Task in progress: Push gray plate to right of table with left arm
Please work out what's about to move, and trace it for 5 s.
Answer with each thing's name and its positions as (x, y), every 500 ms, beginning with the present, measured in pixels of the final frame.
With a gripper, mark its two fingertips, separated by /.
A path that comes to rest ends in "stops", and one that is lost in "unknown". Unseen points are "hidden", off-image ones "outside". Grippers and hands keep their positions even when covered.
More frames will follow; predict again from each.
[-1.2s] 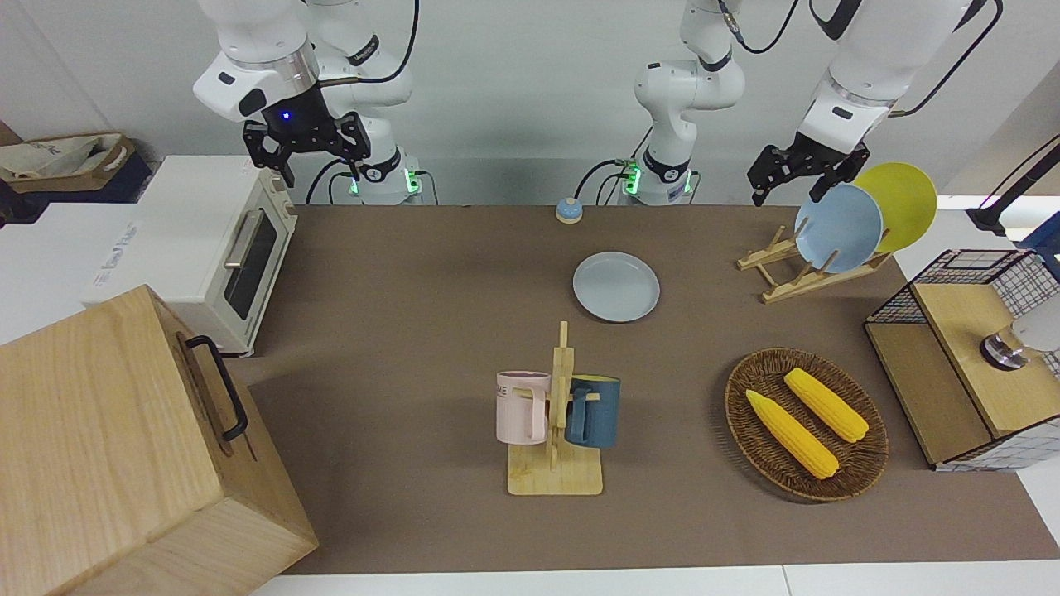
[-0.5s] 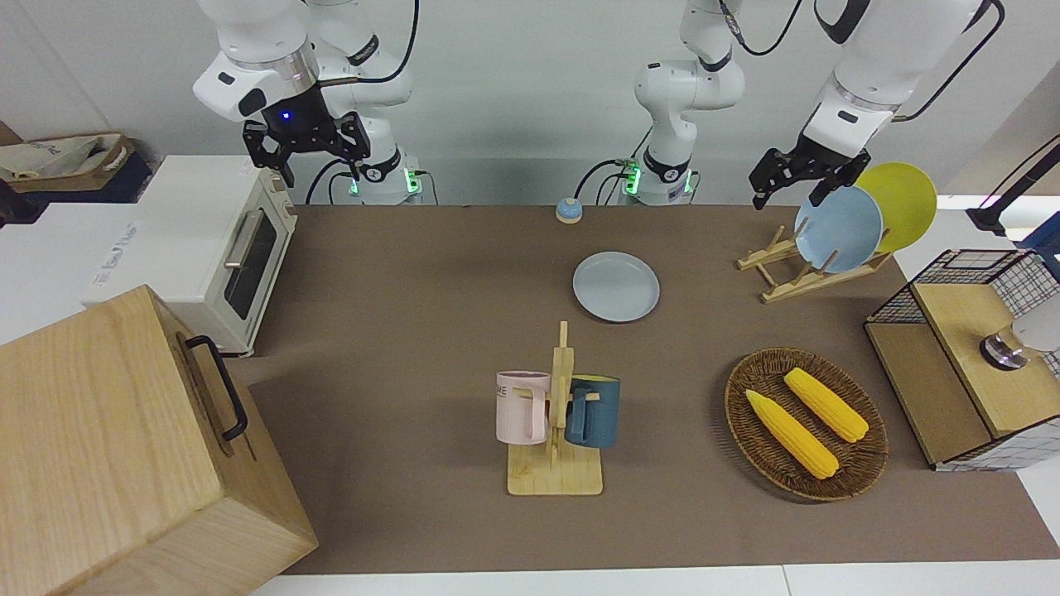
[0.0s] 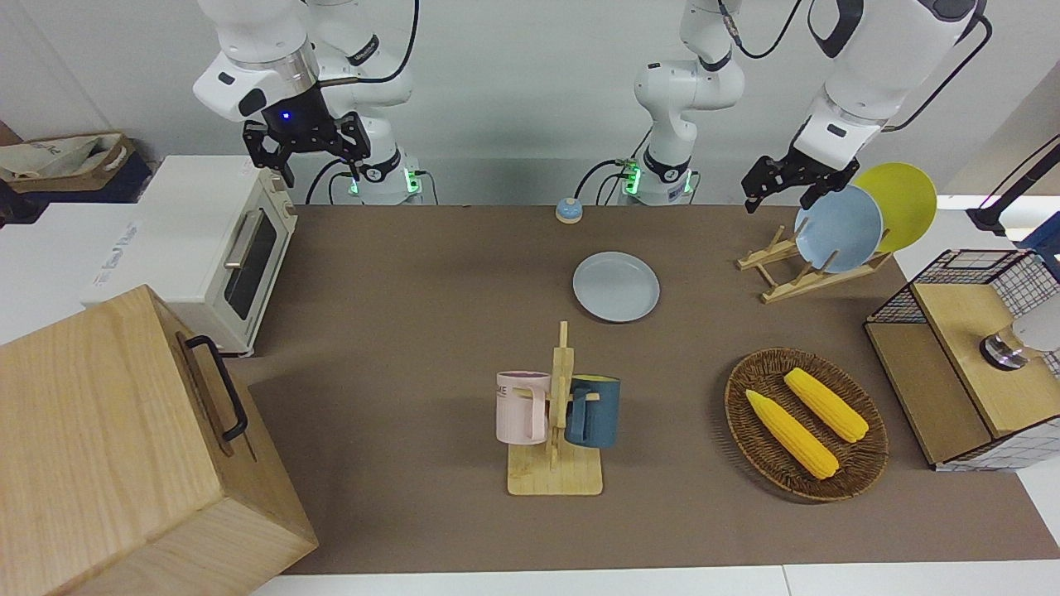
gray plate: (616, 286) (616, 286) (616, 286) (616, 286) (616, 286) (616, 286) (614, 286) (614, 291) (616, 297) (601, 301) (554, 308)
robot's left gripper: (751, 209)/(801, 205) (716, 221)/(762, 215) (681, 238)/(723, 231) (655, 265)/(693, 258) (641, 277)/(678, 269) (634, 284)/(670, 277) (640, 291)/(663, 286) (652, 290)/(653, 289) (652, 290)/(653, 289) (642, 289)/(643, 289) (589, 294)/(591, 294)

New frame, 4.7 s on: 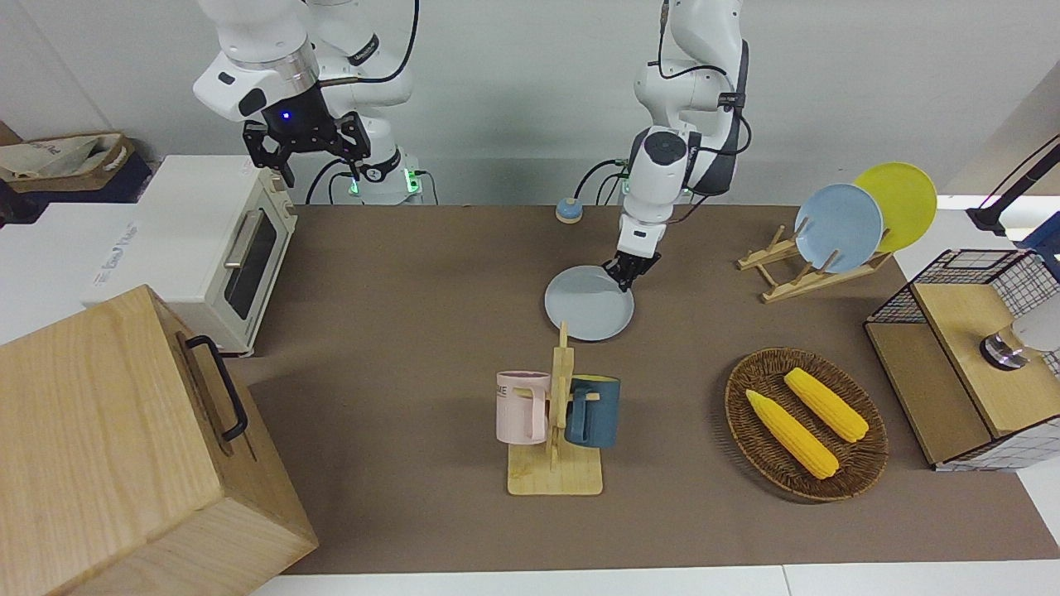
gray plate: (590, 303) (538, 309) (515, 308) (502, 305) (494, 301) stops
robot's left gripper: (625, 289)/(626, 288) (570, 293)/(572, 293) (549, 290)/(551, 290) (535, 288)/(537, 287) (523, 287)/(535, 280) (511, 288)/(545, 271) (540, 287)/(577, 267) (616, 276)/(657, 256) (723, 253)/(768, 236) (776, 220)/(822, 205) (778, 213)/(828, 204)

